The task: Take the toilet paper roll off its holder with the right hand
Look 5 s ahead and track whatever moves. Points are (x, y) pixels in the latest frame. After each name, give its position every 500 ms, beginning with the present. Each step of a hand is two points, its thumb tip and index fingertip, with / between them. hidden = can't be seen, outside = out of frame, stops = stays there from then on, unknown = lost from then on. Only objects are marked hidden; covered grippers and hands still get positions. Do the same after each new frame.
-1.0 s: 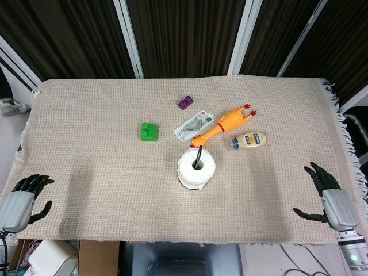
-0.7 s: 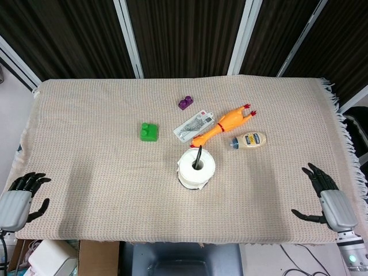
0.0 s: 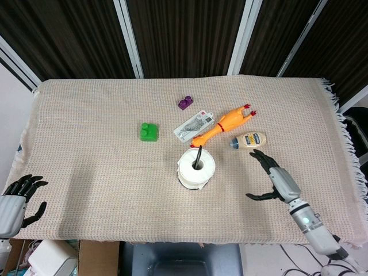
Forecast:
white toilet paper roll: (196, 168) (196, 168) (196, 168) (195, 168) (191, 168) (187, 165) (183, 151) (215, 153) (243, 164) (240, 179) (240, 186)
black wire roll holder: (194, 170) (194, 170) (194, 170) (194, 170) (192, 171) (187, 173) (184, 174) stops
left robot hand: (45, 202)/(48, 183) (45, 204)/(49, 185) (46, 205)/(50, 186) (47, 206)/(51, 187) stops
right robot hand: (246, 194)/(250, 154) (214, 191)/(214, 151) (203, 186)/(204, 148) (198, 184)/(200, 147) (193, 184)/(196, 148) (188, 182)/(191, 143) (187, 175)/(189, 126) (214, 177)/(223, 127) (240, 184)/(251, 141) (240, 196)/(244, 158) (243, 203)/(243, 163)

